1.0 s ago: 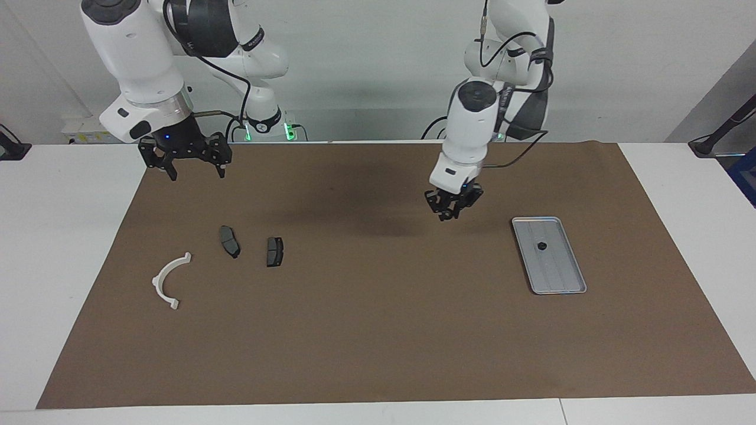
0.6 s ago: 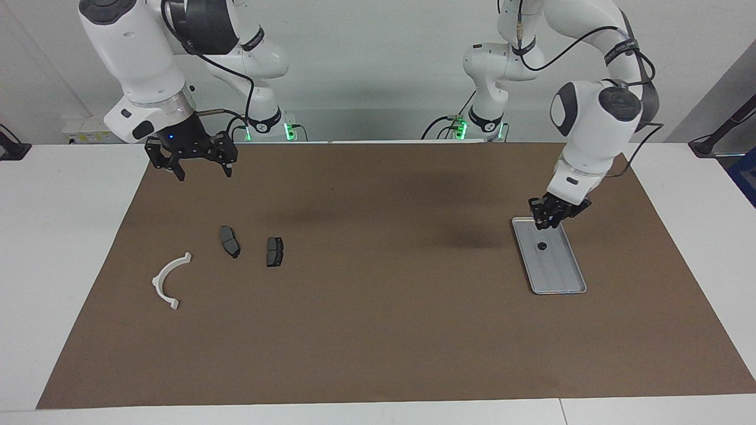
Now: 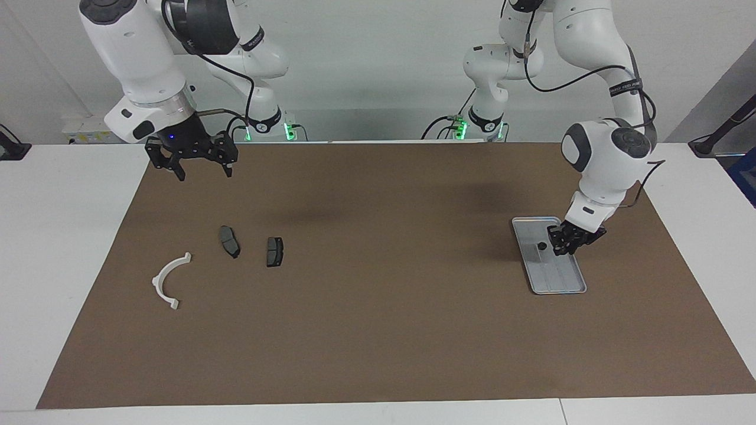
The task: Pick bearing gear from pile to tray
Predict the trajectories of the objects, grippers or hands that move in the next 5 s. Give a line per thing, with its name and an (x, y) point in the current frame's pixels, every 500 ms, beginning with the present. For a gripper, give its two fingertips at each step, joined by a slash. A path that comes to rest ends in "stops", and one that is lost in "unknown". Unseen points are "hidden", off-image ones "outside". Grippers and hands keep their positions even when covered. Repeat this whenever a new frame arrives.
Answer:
small black bearing gear: (560, 250) (553, 263) stops
robot's left gripper: (559, 252)/(571, 251) (552, 267)/(563, 266) (549, 269)/(561, 268) (548, 269)/(559, 268) (545, 269)/(563, 267) (550, 265)/(578, 262) (584, 205)/(620, 201) (582, 156)/(618, 152) (575, 168)/(612, 166) (571, 162)/(608, 160) (569, 162)/(606, 160)

